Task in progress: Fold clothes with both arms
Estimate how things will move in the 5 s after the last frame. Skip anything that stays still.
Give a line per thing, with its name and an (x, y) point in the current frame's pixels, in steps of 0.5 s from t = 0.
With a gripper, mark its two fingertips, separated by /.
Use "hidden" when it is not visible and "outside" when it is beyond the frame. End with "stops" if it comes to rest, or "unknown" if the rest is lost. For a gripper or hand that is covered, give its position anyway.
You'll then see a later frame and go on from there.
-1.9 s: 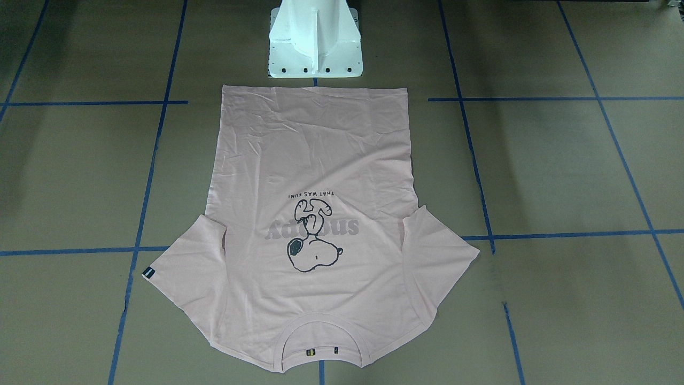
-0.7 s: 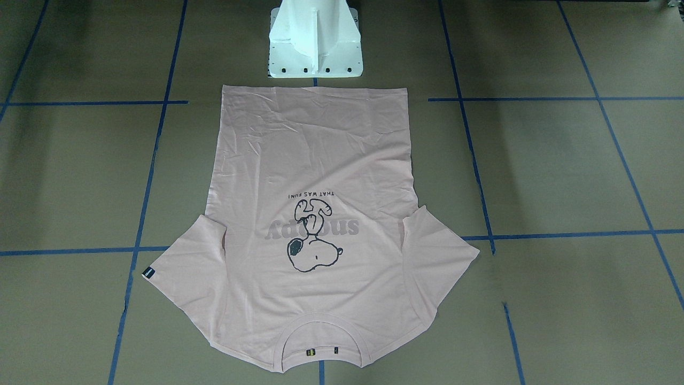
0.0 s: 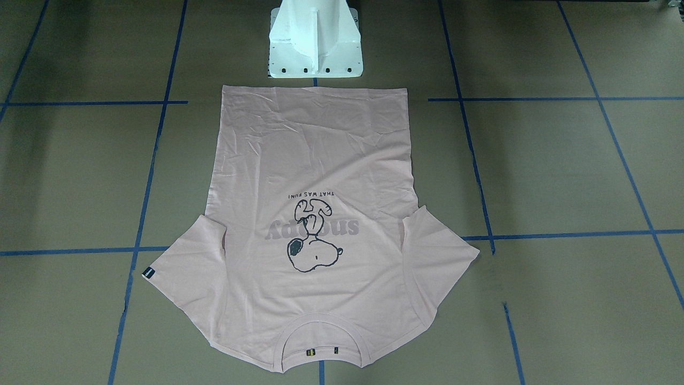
robot's right gripper: outside outside (77, 273)/(31, 278) (162, 282)/(132, 285) (165, 279)/(138, 281) (161, 279)/(135, 280) (159, 279)/(135, 280) (154, 280)/(142, 280) (154, 280)/(153, 280) (195, 272)/(194, 272) (242, 272)/(241, 272)

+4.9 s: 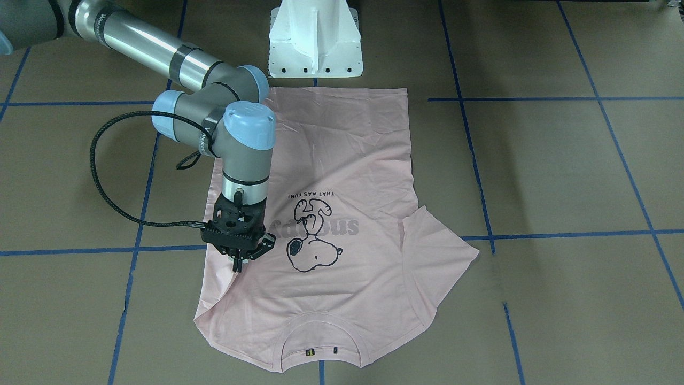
robot's left gripper: outside outside outside/(668, 197) (645, 241)/(601, 220) (560, 261)/(531, 253) (505, 270)/(481, 267) (488, 264)/(467, 262) (479, 260)/(462, 258) (470, 256)/(463, 255) (455, 253)/(455, 253) (413, 248)/(412, 248)
robot's right gripper: (239, 272)/(238, 272) (264, 272)/(245, 270) (254, 265)/(204, 265) (112, 231)/(48, 243) outside outside stops

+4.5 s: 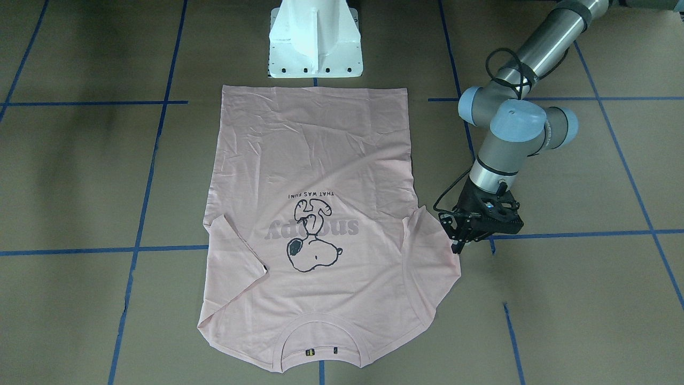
robot's left gripper: (454, 253)/(454, 253) (411, 248)/(411, 248) (383, 264)/(379, 265) (398, 246)/(365, 243) (417, 197)/(375, 188) (418, 148)/(379, 136) (411, 108)/(376, 97) (407, 89)/(377, 85) (408, 93)/(386, 92) (409, 96)/(393, 96) (410, 96)/(396, 96)
robot's right gripper: outside outside outside outside (65, 142)/(11, 152) (175, 96)/(131, 100) (225, 79)/(186, 80) (245, 65)/(209, 67) (248, 61)/(213, 64) stops

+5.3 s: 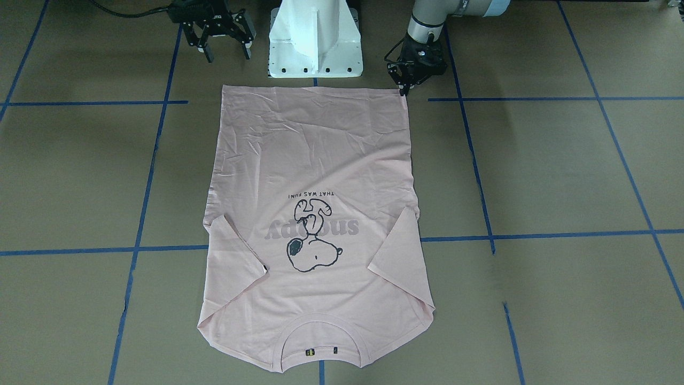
pink Snoopy T-shirt: (315, 229) (315, 229) (315, 229) (315, 229) (315, 229) (315, 229) (315, 229) (315, 226) (315, 211) (320, 208) (326, 205)
robot's left gripper: (403, 96)/(400, 96) (400, 94)/(399, 94) (396, 92)/(395, 92) (395, 92)/(395, 92) (395, 92)/(395, 92) (395, 92)/(394, 92) (395, 92)/(394, 92) (393, 88)/(392, 88) (390, 26)/(390, 25) outside (419, 87)/(418, 87)
robot's right gripper: (249, 61)/(214, 64) (246, 72)/(212, 73) (239, 90)/(213, 87) (235, 93)/(217, 91) (233, 94)/(219, 92) (231, 97)/(219, 95) (228, 95)/(226, 94) (228, 91)/(228, 91) (210, 54)/(209, 54) (187, 20)/(186, 20) (220, 94)/(219, 94)

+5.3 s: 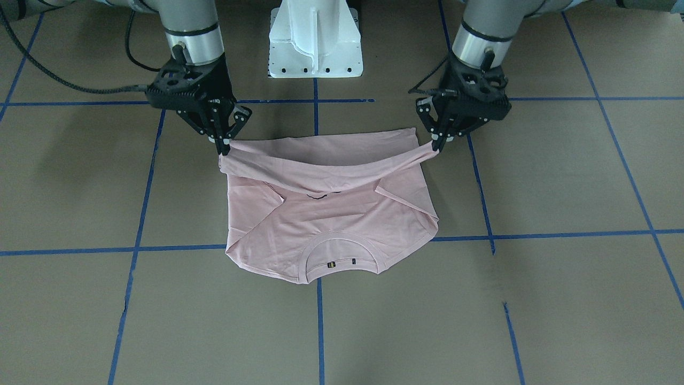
robot's left gripper: (436, 149)/(435, 149) (442, 208)/(442, 208) (446, 235)/(446, 234) (445, 234)/(444, 234) (452, 231)/(429, 228) (466, 186)/(427, 177) (440, 141)/(409, 136) (427, 138)/(403, 136) (415, 138)/(397, 136) stops
robot's right gripper: (226, 155)/(225, 155) (237, 229)/(236, 229) (231, 266)/(230, 265) (225, 271)/(224, 270) (236, 271)/(212, 269) (235, 249)/(190, 249) (231, 244)/(187, 245) stops

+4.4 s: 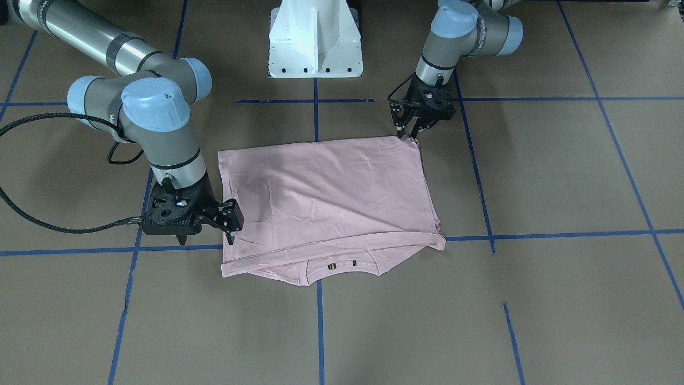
pink Snoopy T-shirt: (328, 205) (328, 205) (328, 205) (335, 209) (348, 215) (364, 229) (380, 249) (392, 263) (403, 276) stops
robot's left gripper: (411, 139)/(399, 138) (413, 139)/(401, 138) (415, 140)/(403, 139) (409, 140)/(409, 140) (427, 154)/(427, 154) (478, 216)/(478, 216) (509, 314)/(508, 314) (522, 345)/(511, 344) (545, 338)/(498, 328) stops
robot's right gripper: (231, 244)/(186, 244) (232, 244)/(187, 244) (232, 244)/(187, 244) (232, 244)/(187, 244) (232, 244)/(188, 244) (232, 244)/(187, 244) (231, 244)/(187, 245) (239, 244)/(195, 244) (293, 248)/(257, 244) (331, 243)/(306, 239) (328, 240)/(311, 238)

